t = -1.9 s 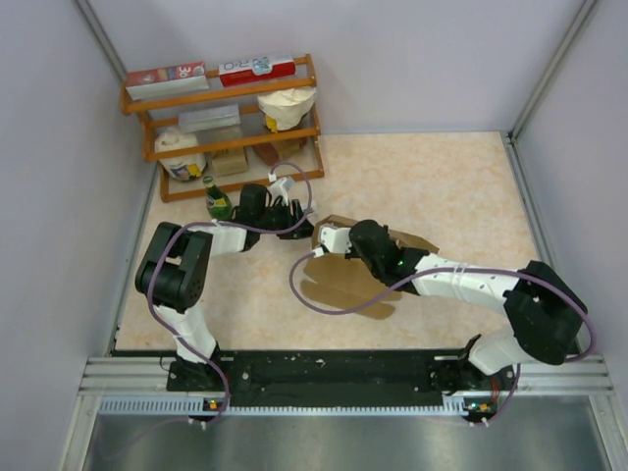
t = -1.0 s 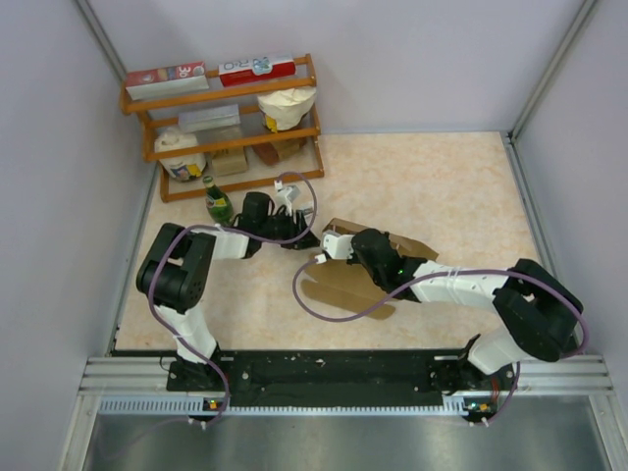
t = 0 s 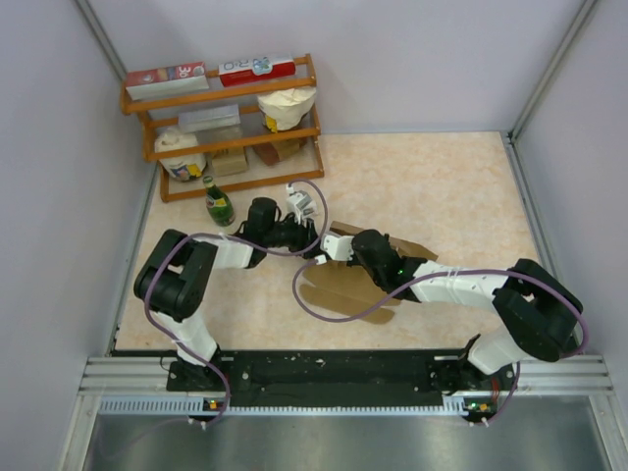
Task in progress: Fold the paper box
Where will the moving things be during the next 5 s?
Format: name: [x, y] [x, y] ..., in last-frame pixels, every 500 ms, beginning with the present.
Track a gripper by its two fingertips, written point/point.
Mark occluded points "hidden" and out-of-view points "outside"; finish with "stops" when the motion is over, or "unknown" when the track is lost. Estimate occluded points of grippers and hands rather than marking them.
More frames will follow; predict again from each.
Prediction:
robot's left gripper: [321, 243]/[330, 249] [323, 243]/[334, 252] [327, 240]/[338, 249] [326, 241]/[338, 250] [328, 246]/[340, 255] [328, 246]/[340, 256] stops
robot's right gripper: [370, 234]/[370, 233] [369, 234]/[370, 234] [370, 235]/[370, 234] [377, 238]/[377, 238] [376, 239]/[377, 239] [377, 231]/[377, 231] [375, 235]/[375, 235] [375, 237]/[375, 237] [373, 242]/[373, 239] [371, 247]/[373, 239] [370, 249]/[372, 240]

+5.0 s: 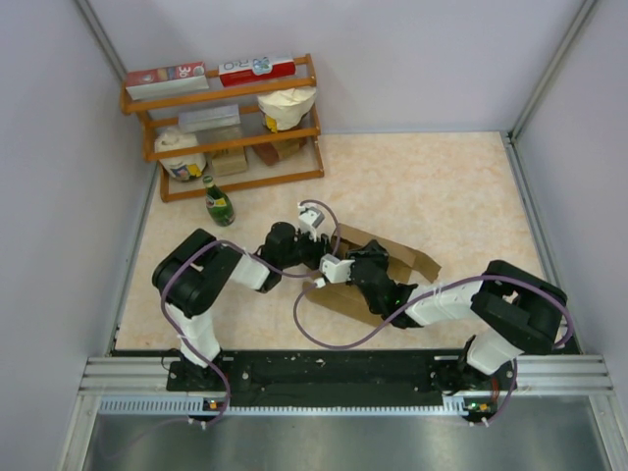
robot's left gripper: [331, 250]/[342, 257] [329, 245]/[342, 252] [330, 244]/[341, 250] [332, 244]/[340, 248] [333, 243]/[344, 248] [336, 240]/[343, 243] stops
robot's right gripper: [370, 250]/[372, 240] [369, 252]/[371, 243] [369, 253]/[371, 243] [369, 254]/[371, 244] [369, 254]/[371, 244] [369, 254]/[372, 244] [368, 255]/[371, 245] [365, 256]/[368, 245] [364, 258]/[368, 246] [359, 264]/[368, 245] [354, 258]/[370, 237]

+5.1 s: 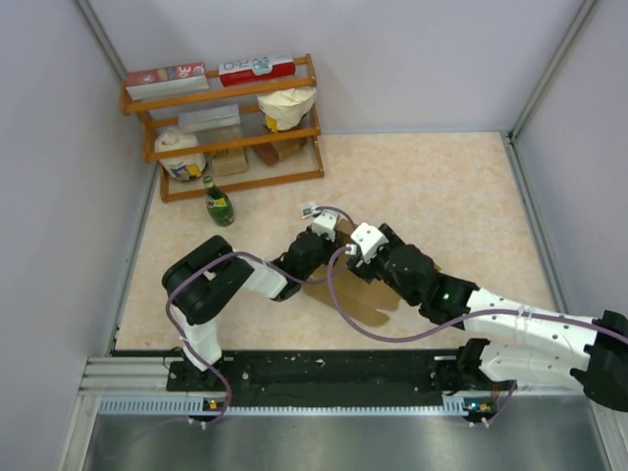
robot's left gripper: [333, 237]/[341, 241] [330, 236]/[341, 241] [314, 257]/[317, 258] [310, 263]/[310, 263] [317, 257]/[317, 257] [330, 247]/[330, 247] [334, 244]/[334, 244] [335, 245]/[335, 245] [320, 249]/[320, 249] [310, 251]/[311, 252] [310, 252]/[310, 252]
robot's right gripper: [355, 253]/[374, 233] [368, 231]/[388, 221] [360, 227]/[364, 226] [353, 230]/[356, 228] [354, 236]/[357, 235] [354, 237]/[356, 236] [353, 238]/[355, 237] [353, 238]/[355, 237] [358, 238]/[363, 235] [363, 230]/[373, 226] [367, 233]/[383, 229]

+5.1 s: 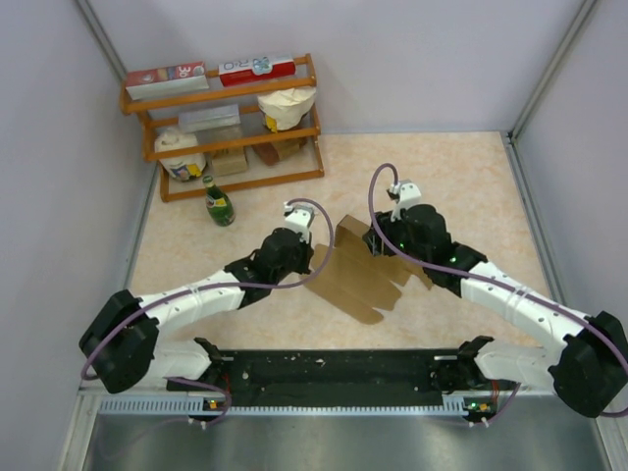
robot's left gripper: [311, 251]/[312, 251] [308, 246]/[309, 246] [304, 248]/[304, 248] [303, 255]/[304, 255] [301, 259]/[301, 259] [309, 234]/[309, 234] [323, 219]/[323, 219] [355, 195]/[355, 195] [377, 180]/[377, 180] [379, 209]/[379, 209] [368, 230]/[368, 230]
robot's right gripper: [365, 236]/[382, 230] [366, 240]/[395, 236] [368, 239]/[398, 235] [355, 221]/[384, 217] [353, 216]/[382, 209] [388, 222]/[418, 221] [409, 240]/[439, 246] [417, 257]/[440, 264] [419, 266]/[437, 272] [422, 274]/[426, 275] [420, 273]/[424, 274]

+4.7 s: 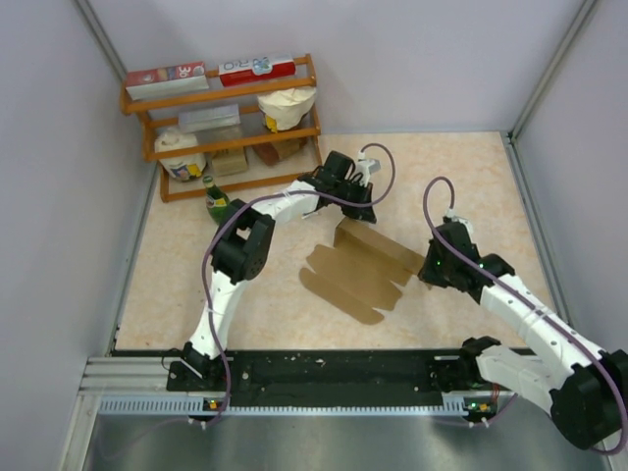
brown cardboard box blank: [365, 270] [365, 282] [360, 285] [353, 281] stops
robot's left gripper: [374, 220]/[374, 220] [365, 231]/[365, 231] [349, 238]/[349, 238] [324, 225]/[324, 225] [329, 217]/[329, 217] [335, 239]/[335, 239] [334, 240]/[334, 240] [330, 239]/[330, 239] [328, 240]/[328, 240] [327, 239]/[327, 239] [329, 245]/[329, 245]
robot's right gripper: [421, 274]/[425, 275] [420, 272]/[423, 273] [409, 259]/[411, 259] [391, 242]/[394, 242] [400, 251]/[405, 252] [404, 262]/[406, 262] [401, 264]/[402, 264] [402, 263]/[403, 263] [403, 264]/[404, 264] [403, 263]/[404, 263] [398, 255]/[398, 255]

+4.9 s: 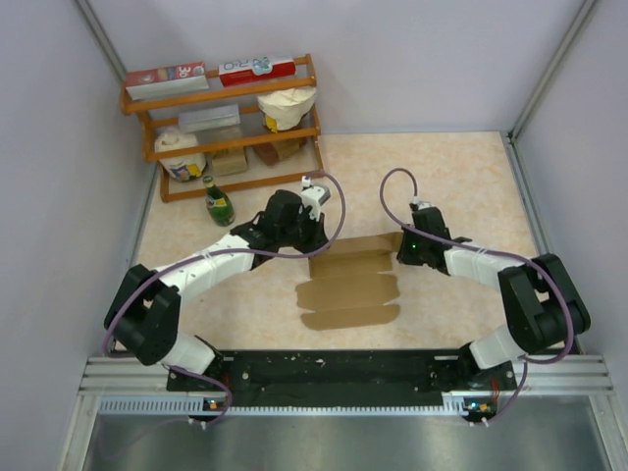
brown cardboard box blank: [350, 281] [349, 281] [349, 281] [346, 283] [344, 284] [340, 284] [336, 284] [333, 283] [330, 282] [326, 283] [324, 284]
robot's left gripper: [329, 244]/[329, 244] [329, 250]/[329, 250] [329, 251]/[329, 251] [329, 254]/[329, 254] stops
robot's right gripper: [399, 257]/[399, 257] [395, 255]/[395, 255] [392, 257]/[392, 257] [387, 265]/[388, 265] [380, 270]/[381, 270] [373, 267]/[373, 268] [370, 266]/[370, 266] [364, 266]/[364, 266] [358, 263]/[359, 263] [352, 267]/[352, 267] [352, 269]/[352, 269]

